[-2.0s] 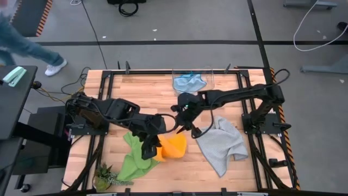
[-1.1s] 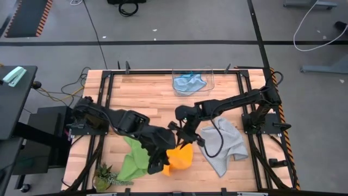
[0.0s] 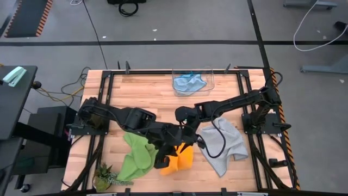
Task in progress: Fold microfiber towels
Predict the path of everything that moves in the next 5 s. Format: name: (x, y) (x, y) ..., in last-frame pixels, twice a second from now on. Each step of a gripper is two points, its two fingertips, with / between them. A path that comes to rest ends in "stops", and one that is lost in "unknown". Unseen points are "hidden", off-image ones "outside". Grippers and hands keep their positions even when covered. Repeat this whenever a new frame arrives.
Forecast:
orange microfiber towel: (177, 160) (178, 158) (179, 156) (176, 151) (177, 136) (182, 126) (183, 121) (183, 114) (180, 114) (178, 114) (176, 114)
robot's left gripper: (177, 155)/(177, 155) (175, 155)/(175, 155) (166, 147)/(166, 147) (162, 137)/(162, 137) (173, 120)/(173, 120) (175, 109)/(175, 109) (176, 102)/(176, 102) (177, 103)/(177, 103) stops
robot's right gripper: (179, 153)/(176, 151) (183, 157)/(180, 155) (183, 156)/(183, 156) (182, 144)/(181, 144) (182, 139)/(181, 137) (176, 130)/(176, 127) (178, 126)/(179, 123) (183, 110)/(184, 107) (186, 111)/(187, 108) (184, 123)/(186, 120) (183, 116)/(185, 113)

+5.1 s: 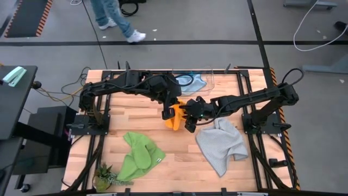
orange microfiber towel: (176, 114) (175, 113) (176, 111) (178, 109) (180, 104) (182, 99) (185, 99) (187, 109) (187, 116) (190, 122) (192, 122)
robot's left gripper: (179, 102)/(179, 103) (180, 102)/(180, 103) (180, 97)/(180, 97) (176, 89)/(176, 90) (176, 87)/(176, 87) (173, 76)/(173, 76) (167, 77)/(167, 77) (171, 99)/(171, 101) (172, 102)/(172, 105) (176, 94)/(175, 100) (177, 103)/(175, 111)
robot's right gripper: (183, 116)/(184, 113) (179, 115)/(181, 111) (180, 113)/(180, 112) (189, 121)/(189, 121) (205, 109)/(205, 109) (201, 101)/(201, 101) (200, 95)/(200, 95) (201, 106)/(201, 106) (204, 119)/(204, 119) (205, 120)/(205, 120) (203, 116)/(203, 116)

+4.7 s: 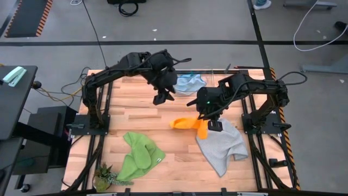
orange microfiber towel: (192, 125) (192, 120) (192, 113) (192, 111) (193, 110) (195, 109) (193, 108) (186, 106) (174, 101) (176, 99) (172, 103)
robot's left gripper: (175, 94)/(174, 101) (180, 105)/(179, 112) (187, 105)/(188, 112) (190, 102)/(192, 109) (189, 102)/(192, 108) (187, 101)/(189, 105) (182, 97)/(182, 97) (169, 92)/(169, 93) (165, 82)/(165, 83) (163, 80)/(164, 80) (162, 82)/(162, 83)
robot's right gripper: (204, 120)/(204, 120) (202, 111)/(202, 111) (200, 99)/(200, 99) (199, 98)/(199, 98) (199, 99)/(199, 99) (199, 97)/(199, 97) (201, 97)/(201, 97) (201, 102)/(201, 102) (198, 89)/(198, 89) (196, 95)/(196, 95) (193, 101)/(193, 100)

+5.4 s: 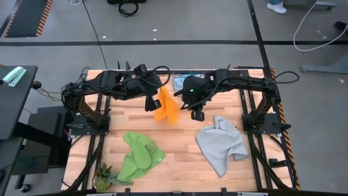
orange microfiber towel: (166, 106) (164, 105) (164, 104) (161, 101) (161, 100) (161, 100) (162, 99) (161, 101) (162, 101) (160, 100) (159, 99)
robot's left gripper: (160, 85)/(161, 85) (160, 85)/(161, 85) (160, 85)/(161, 85) (159, 82)/(159, 82) (159, 82)/(160, 82) (159, 81)/(159, 81) (158, 81)/(159, 81) (158, 81)/(158, 81) stops
robot's right gripper: (189, 110)/(189, 108) (169, 112)/(170, 107) (168, 112)/(169, 106) (163, 111)/(163, 106) (162, 106)/(163, 101) (164, 101)/(166, 97) (167, 97)/(169, 92) (165, 99)/(166, 95) (162, 103)/(162, 98) (160, 106)/(160, 102) (158, 106)/(158, 103)

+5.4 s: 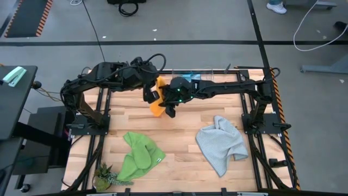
orange microfiber towel: (158, 99) (167, 101) (176, 103) (184, 105) (186, 87) (182, 82) (180, 95) (182, 108) (184, 111) (185, 92) (180, 87)
robot's left gripper: (158, 78)/(158, 78) (159, 76)/(160, 76) (161, 75)/(161, 75) (172, 82)/(172, 82) (170, 67)/(170, 68) (161, 65)/(161, 65) (157, 85)/(157, 85) (156, 106)/(157, 106) (158, 100)/(158, 100) (158, 75)/(158, 75) (153, 72)/(154, 72)
robot's right gripper: (159, 105)/(159, 105) (162, 110)/(162, 110) (181, 107)/(181, 107) (207, 102)/(207, 102) (209, 74)/(209, 74) (204, 67)/(204, 67) (202, 89)/(202, 89) (201, 113)/(201, 113) (204, 108)/(204, 108) (209, 77)/(209, 77) (204, 73)/(204, 73)

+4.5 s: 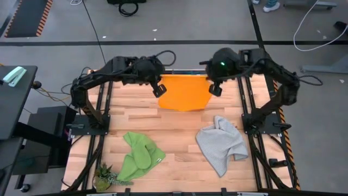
orange microfiber towel: (185, 92) (180, 87) (180, 87) (179, 99) (178, 114) (178, 117) (177, 115) (176, 115) (175, 114) (173, 113) (172, 113)
robot's left gripper: (158, 75)/(158, 75) (153, 72)/(154, 72) (153, 69)/(153, 69) (153, 91)/(153, 91) (155, 123)/(155, 123) (154, 113)/(154, 113) (157, 106)/(157, 106) (156, 103)/(156, 103) (149, 101)/(150, 102) (154, 100)/(157, 103) (150, 99)/(155, 104)
robot's right gripper: (209, 77)/(209, 77) (204, 73)/(204, 73) (203, 66)/(203, 66) (201, 99)/(201, 99) (200, 131)/(200, 131) (198, 117)/(198, 117) (199, 107)/(199, 107) (199, 103)/(199, 103) (200, 103)/(202, 101) (192, 104)/(193, 101) (192, 107)/(193, 106)

